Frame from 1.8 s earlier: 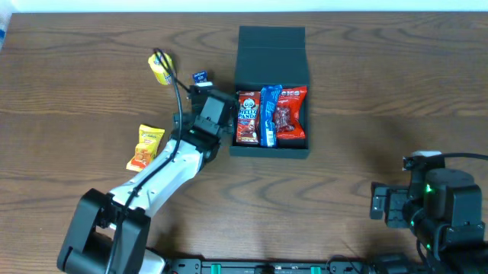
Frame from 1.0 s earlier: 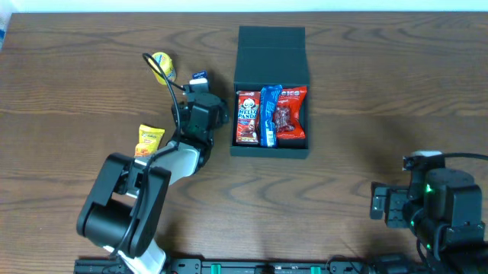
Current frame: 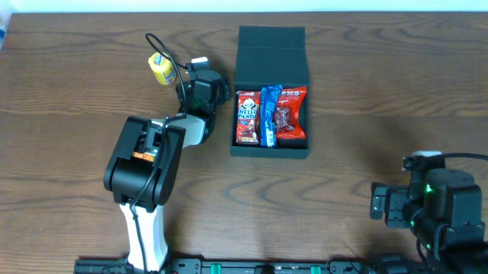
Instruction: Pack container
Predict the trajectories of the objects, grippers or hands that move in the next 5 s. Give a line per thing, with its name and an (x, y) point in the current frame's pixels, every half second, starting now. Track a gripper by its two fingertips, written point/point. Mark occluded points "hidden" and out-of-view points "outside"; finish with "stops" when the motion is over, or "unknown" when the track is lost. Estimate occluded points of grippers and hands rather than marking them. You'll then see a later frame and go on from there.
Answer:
small blue Eclipse gum pack: hidden hidden hidden hidden hidden (252, 132) (253, 135) (251, 135) (248, 134) (241, 133) (237, 132)
left gripper: (184, 91)/(223, 88) (191, 89)/(215, 87) (195, 88)/(211, 86) (196, 90)/(212, 89) (204, 110)/(220, 113) (231, 124)/(247, 129) (246, 129)/(262, 133) (243, 131)/(260, 134) (240, 130)/(257, 132) (234, 129)/(256, 133) (225, 126)/(252, 131)

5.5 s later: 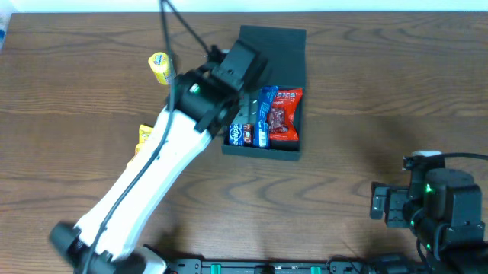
yellow and orange snack packet: (146, 148) (146, 148) (146, 148) (146, 148) hidden (147, 150) (147, 150) (147, 150) (147, 150) (150, 149) (159, 146)
left gripper: (217, 120)/(246, 128) (187, 128)/(221, 136) (157, 135)/(196, 145) (135, 142)/(176, 152) (124, 147)/(164, 156) (127, 147)/(163, 155) (130, 145)/(165, 151) (132, 143)/(165, 149) (138, 142)/(160, 147) (144, 141)/(161, 146) (153, 138)/(170, 142)

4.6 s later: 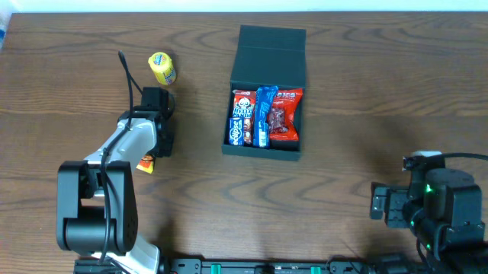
yellow and orange snack packet: (151, 149) (162, 145) (214, 128) (259, 117) (259, 122) (256, 119) stops
left gripper: (145, 141)/(162, 145) (156, 137)/(172, 142) (208, 121)/(225, 127) (254, 111)/(271, 118) (254, 115)/(271, 121) (248, 112)/(269, 119) (244, 107)/(269, 115) (239, 102)/(268, 111) (185, 123)/(223, 125) (145, 136)/(188, 132) (152, 116)/(193, 113)

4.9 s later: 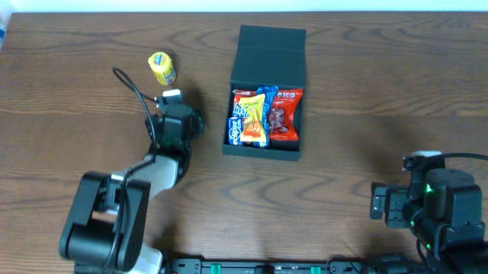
yellow Mentos bottle: (162, 68) (162, 68) hidden hidden hidden hidden hidden (253, 134) (272, 138) (284, 136) (283, 129)
left gripper: (154, 122)/(194, 118) (146, 94)/(187, 91) (145, 82)/(183, 79) (146, 75)/(180, 72) (149, 75)/(175, 72) (158, 77)/(183, 75) (168, 96)/(194, 99) (213, 120)/(240, 126) (259, 130)/(286, 134) (271, 127)/(298, 130) (270, 121)/(296, 123)

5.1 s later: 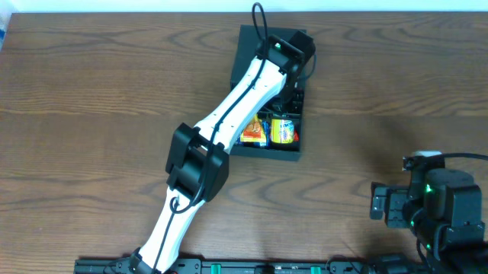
left gripper: (270, 120)/(296, 122) (272, 128)/(299, 130) (268, 124)/(303, 129) (272, 113)/(312, 118) (253, 94)/(301, 104) (177, 122)/(236, 138) (150, 139)/(213, 161) (206, 148)/(221, 139) (207, 88)/(221, 84) (204, 52)/(216, 50) (217, 46)/(226, 43)
right gripper: (374, 189)/(372, 214) (374, 189)/(372, 214) (374, 189)/(372, 214) (374, 189)/(372, 214) (374, 189)/(372, 214) (374, 189)/(372, 214) (374, 189)/(372, 214) (371, 184)/(369, 210) (358, 173)/(361, 200) (342, 142)/(341, 164) (295, 128)/(294, 148)

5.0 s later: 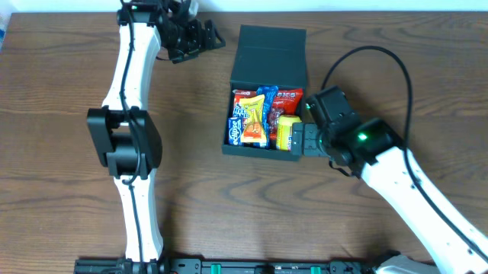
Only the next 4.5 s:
small blue Eclipse gum pack: (236, 132) (236, 132) (236, 132) (236, 132) (239, 126) (241, 125) (243, 132) (244, 137) (245, 135) (250, 125)
yellow and orange snack packet: (253, 118) (253, 118) (253, 118) (253, 118) (259, 119) (261, 118) (262, 125) (262, 128) (264, 127) (269, 121)
yellow Mentos bottle: (288, 133) (288, 133) (288, 133) (288, 133) (290, 139) (291, 139) (294, 144) (297, 145) stops
dark box with hinged lid: (267, 94) (267, 94) (267, 94) (268, 94) (281, 95) (285, 89) (284, 94) (282, 98) (286, 98) (294, 104)
red Hello Panda pack: (243, 117) (243, 117) (243, 117) (243, 117) (250, 113) (252, 111) (253, 118) (254, 123) (256, 121) (263, 113)
long blue cookie pack: (263, 116) (263, 116) (263, 116) (263, 116) (272, 118) (274, 117) (275, 123) (275, 126) (277, 125) (284, 122)
red Hacks candy bag: (284, 114) (284, 114) (284, 114) (284, 114) (290, 120) (291, 120) (294, 124) (296, 126) (298, 125) (305, 125)
left gripper: (217, 46)/(226, 43) (227, 53)/(234, 51) (252, 55)/(258, 53) (262, 64)/(269, 62) (278, 64)/(286, 62) (281, 52)/(289, 49) (275, 57)/(283, 55) (274, 56)/(282, 54) (279, 55)/(288, 53) (289, 67)/(298, 62)
right gripper: (295, 128)/(294, 148) (291, 119)/(289, 139) (293, 117)/(291, 138) (294, 117)/(292, 138) (296, 119)/(294, 139) (298, 118)/(297, 139) (300, 117)/(298, 138) (319, 118)/(316, 142) (332, 131)/(327, 156) (337, 132)/(332, 158)

